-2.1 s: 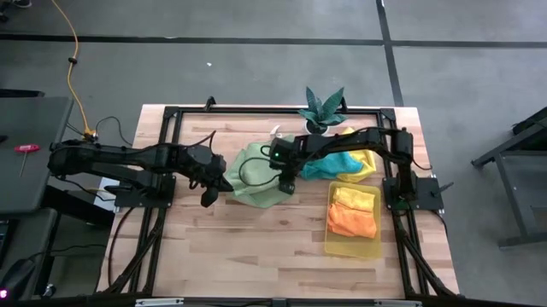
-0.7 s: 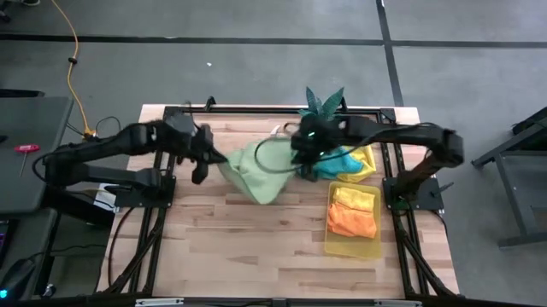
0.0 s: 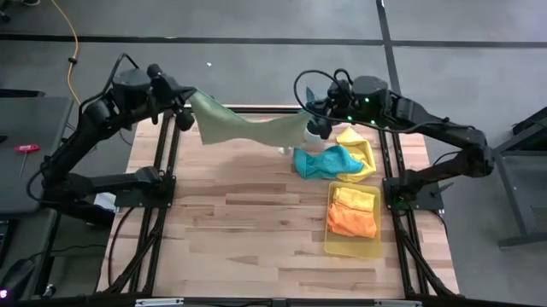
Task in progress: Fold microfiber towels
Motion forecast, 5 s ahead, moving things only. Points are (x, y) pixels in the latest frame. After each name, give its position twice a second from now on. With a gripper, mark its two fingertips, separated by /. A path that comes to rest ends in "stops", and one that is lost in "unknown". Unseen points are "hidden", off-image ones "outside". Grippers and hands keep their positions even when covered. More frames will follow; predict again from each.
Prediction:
light green microfiber towel: (246, 125) (238, 120) (234, 138) (234, 165) (236, 175) (237, 174) (241, 177) (246, 181) (246, 188) (244, 196) (243, 201)
robot's left gripper: (195, 89)/(195, 89) (174, 74)/(174, 74) (180, 108)/(180, 108) (174, 149)/(174, 149) (173, 168)/(173, 168) (175, 153)/(175, 153) (185, 140)/(185, 140) (205, 164)/(205, 164) (210, 185)/(210, 185) (202, 212)/(202, 212) (194, 222)/(194, 222)
robot's right gripper: (306, 106)/(306, 106) (304, 97)/(304, 97) (298, 128)/(298, 128) (287, 177)/(287, 177) (293, 190)/(293, 190) (296, 185)/(296, 185) (295, 180)/(295, 180) (293, 177)/(293, 177) (293, 178)/(293, 178) (296, 208)/(296, 208) (299, 220)/(299, 220)

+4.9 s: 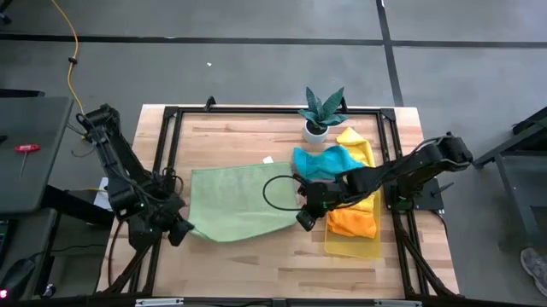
light green microfiber towel: (243, 202) (245, 194) (244, 188) stops
robot's left gripper: (194, 227)/(194, 227) (195, 197)/(195, 197) (201, 178)/(201, 178) (200, 167)/(200, 167) (199, 166)/(199, 166) (197, 166)/(197, 166) (196, 170)/(196, 170) (194, 167)/(194, 167) (192, 168)/(192, 168) (187, 167)/(191, 169) (203, 165)/(209, 170)
robot's right gripper: (298, 218)/(298, 218) (294, 192)/(294, 192) (291, 173)/(291, 173) (292, 173)/(292, 173) (296, 172)/(296, 172) (293, 171)/(293, 171) (293, 170)/(293, 170) (293, 170)/(293, 170) (291, 168)/(296, 167) (291, 168)/(296, 167) (283, 166)/(288, 165)

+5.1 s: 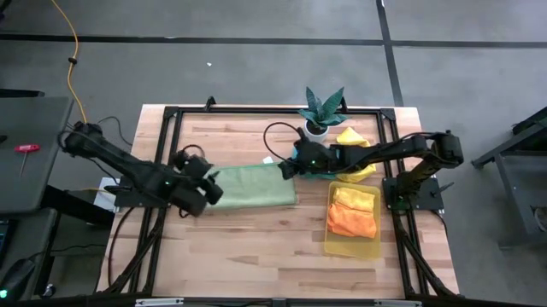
light green microfiber towel: (243, 186) (243, 186) (243, 186) (243, 186) (243, 186) (244, 188) (254, 196) (255, 196) (253, 192) stops
robot's left gripper: (213, 165)/(219, 170) (227, 167)/(225, 174) (221, 170)/(219, 174) (223, 171)/(221, 175) (224, 170)/(223, 175) (225, 171)/(223, 175) (225, 171)/(224, 176) (225, 171)/(224, 176) (225, 171)/(224, 176) (228, 173)/(227, 177) (224, 189)/(224, 193)
robot's right gripper: (278, 166)/(283, 164) (277, 173)/(280, 169) (289, 182)/(295, 180) (288, 183)/(294, 182) (289, 188)/(295, 188) (296, 198)/(297, 198) (306, 209)/(309, 209) (304, 204)/(306, 204) (302, 191)/(302, 191) (301, 190)/(301, 190) (284, 188)/(284, 188)

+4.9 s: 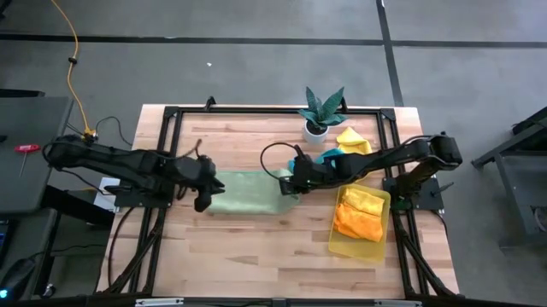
light green microfiber towel: (250, 192) (246, 192) (242, 192) (238, 191) (240, 191) (242, 191) (241, 191) stops
robot's left gripper: (224, 187)/(224, 191) (224, 192)/(225, 195) (212, 192)/(213, 192) (213, 197)/(213, 197) (228, 204)/(228, 204) (219, 204)/(219, 204) (216, 204)/(216, 204) (209, 218)/(209, 218) (210, 214)/(210, 214) (210, 214)/(210, 214) (206, 211)/(206, 211)
robot's right gripper: (285, 188)/(285, 188) (273, 189)/(273, 189) (271, 188)/(271, 188) (256, 187)/(256, 187) (251, 182)/(251, 182) (244, 179)/(244, 179) (232, 184)/(232, 184) (216, 191)/(216, 191) (217, 201)/(217, 201) (215, 197)/(217, 197) (223, 180)/(229, 176)

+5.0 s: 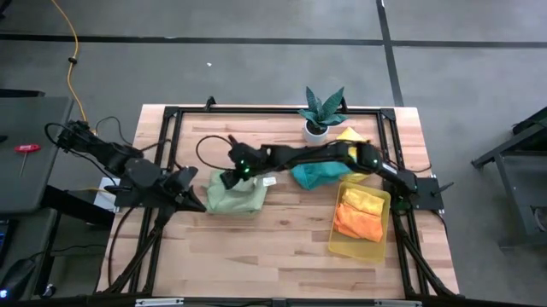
robot's left gripper: (206, 211)/(206, 211) (209, 202)/(209, 202) (230, 194)/(230, 194) (216, 179)/(220, 184) (201, 181)/(209, 186) (201, 185)/(204, 191) (201, 187)/(203, 194) (205, 189)/(205, 190) (211, 179)/(211, 179) (209, 180)/(209, 180) (206, 181)/(208, 188)
robot's right gripper: (223, 180)/(229, 176) (272, 186)/(277, 181) (274, 198)/(274, 198) (273, 196)/(275, 194) stops

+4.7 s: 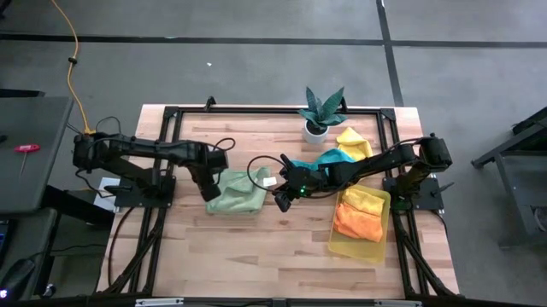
robot's left gripper: (207, 185)/(207, 186) (203, 182)/(201, 192) (205, 182)/(203, 190) (206, 184)/(205, 187) (204, 183)/(204, 183) (211, 175)/(211, 175) (208, 170)/(208, 170) (209, 171)/(209, 173) (210, 164)/(209, 173) (226, 165)/(226, 175) (238, 176)/(239, 187)
robot's right gripper: (273, 194)/(274, 191) (273, 194)/(274, 191) (273, 194)/(275, 192) (273, 193)/(275, 191) (273, 193)/(275, 191) (273, 193)/(274, 191) (272, 193)/(274, 191) (271, 191)/(273, 189) (271, 191)/(273, 189) (272, 188)/(274, 186) (278, 180)/(280, 178)

